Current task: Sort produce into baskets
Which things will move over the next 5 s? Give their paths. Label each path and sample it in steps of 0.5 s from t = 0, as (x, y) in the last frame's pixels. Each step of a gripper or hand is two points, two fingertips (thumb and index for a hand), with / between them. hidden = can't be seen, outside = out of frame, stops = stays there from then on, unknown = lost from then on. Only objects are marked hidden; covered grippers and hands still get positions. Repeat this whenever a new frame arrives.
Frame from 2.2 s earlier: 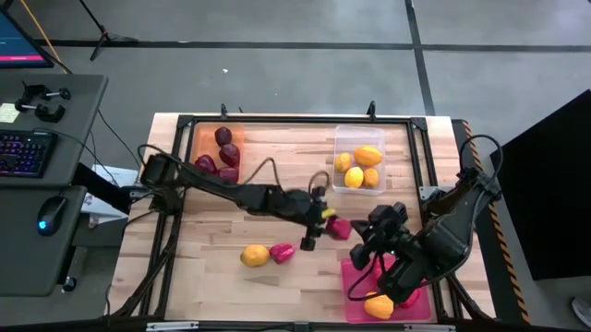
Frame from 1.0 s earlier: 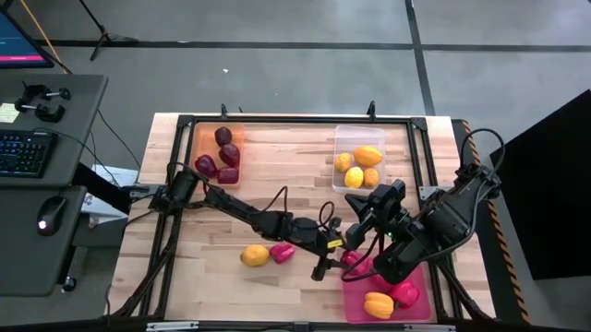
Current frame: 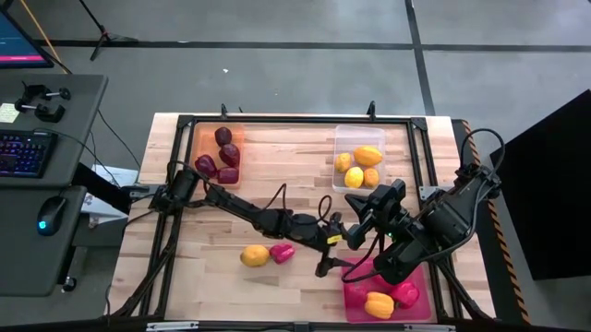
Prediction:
red bell pepper: (282, 253) (282, 253) (282, 253) (282, 253) (283, 254) hidden hidden hidden hidden (362, 272) (359, 273)
robot's left gripper: (359, 244)/(355, 265) (317, 219)/(312, 237) (265, 197)/(267, 213) (244, 170)/(247, 183) (243, 171)/(247, 184) (243, 170)/(247, 185) (243, 168)/(247, 183) (243, 164)/(247, 179) (243, 163)/(247, 177) (245, 169)/(247, 185) (246, 169)/(246, 185)
robot's right gripper: (347, 195)/(347, 195) (344, 186)/(344, 186) (314, 210)/(317, 205) (286, 256)/(282, 235) (287, 262)/(280, 242) (299, 248)/(296, 237) (338, 269)/(338, 250) (353, 289)/(363, 275) (364, 275)/(377, 267) (367, 278)/(380, 271) (356, 283)/(376, 271)

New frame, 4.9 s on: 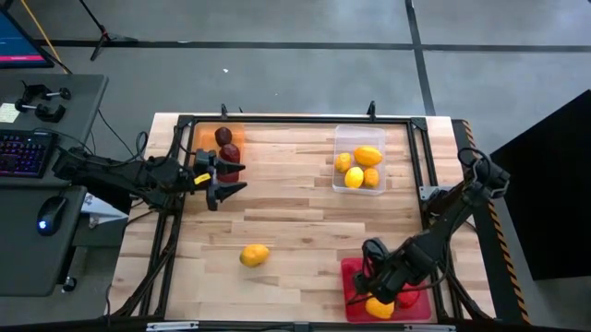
yellow lemon: (255, 255) (255, 255) (255, 255) (257, 252) (267, 250) (271, 250) (273, 249) (273, 248) (273, 247) (274, 247) (280, 242)
robot's left gripper: (245, 168)/(246, 183) (245, 192)/(245, 209) (246, 228)/(242, 247) (251, 242)/(248, 261) (258, 242)/(258, 260) (264, 241)/(264, 260) (269, 232)/(271, 250) (274, 233)/(273, 254) (278, 232)/(274, 256) (277, 234)/(275, 258) (279, 236)/(282, 251)
robot's right gripper: (356, 280)/(375, 271) (349, 251)/(366, 242) (346, 231)/(363, 221) (347, 228)/(364, 214) (349, 228)/(366, 212) (349, 228)/(366, 213) (349, 228)/(366, 212) (347, 224)/(364, 210) (347, 228)/(364, 213) (352, 226)/(369, 210) (355, 221)/(373, 205)

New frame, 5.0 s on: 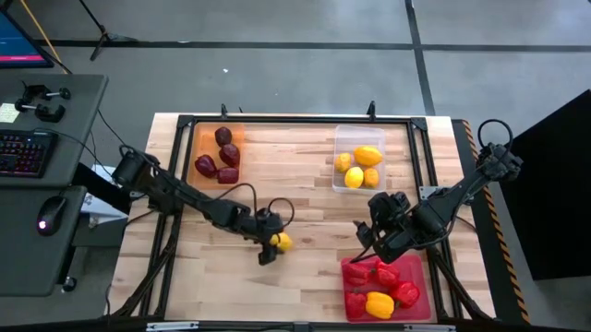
yellow lemon: (280, 242) (320, 203) (349, 161) (345, 130) (350, 141) stops
robot's left gripper: (279, 236)/(282, 251) (321, 196)/(324, 212) (346, 156)/(355, 170) (344, 126)/(355, 136) (347, 118)/(360, 135) (331, 139)/(339, 160) (283, 155)/(288, 175) (246, 168)/(246, 181) (234, 179)/(234, 180) stops
robot's right gripper: (355, 221)/(373, 205) (362, 203)/(379, 185) (367, 171)/(386, 160) (366, 169)/(384, 159) (365, 164)/(384, 156) (364, 163)/(382, 155) (359, 174)/(377, 164) (361, 170)/(370, 166) (368, 191)/(368, 191) (362, 199)/(362, 199) (372, 187)/(372, 187)

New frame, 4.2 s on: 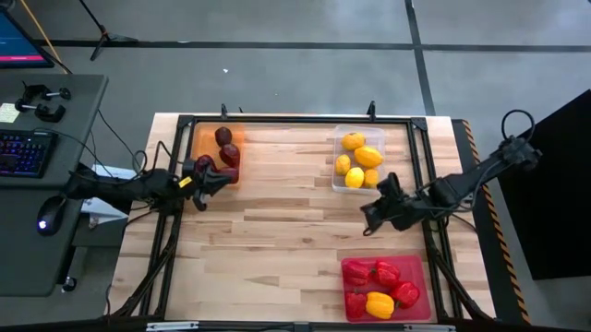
human hand: outside outside outside outside outside outside (2, 245)/(16, 240) (28, 224)/(45, 208) (32, 216)/(49, 197) stops
robot's right gripper: (362, 206)/(362, 206) (366, 187)/(366, 187) (372, 189)/(372, 189) stops

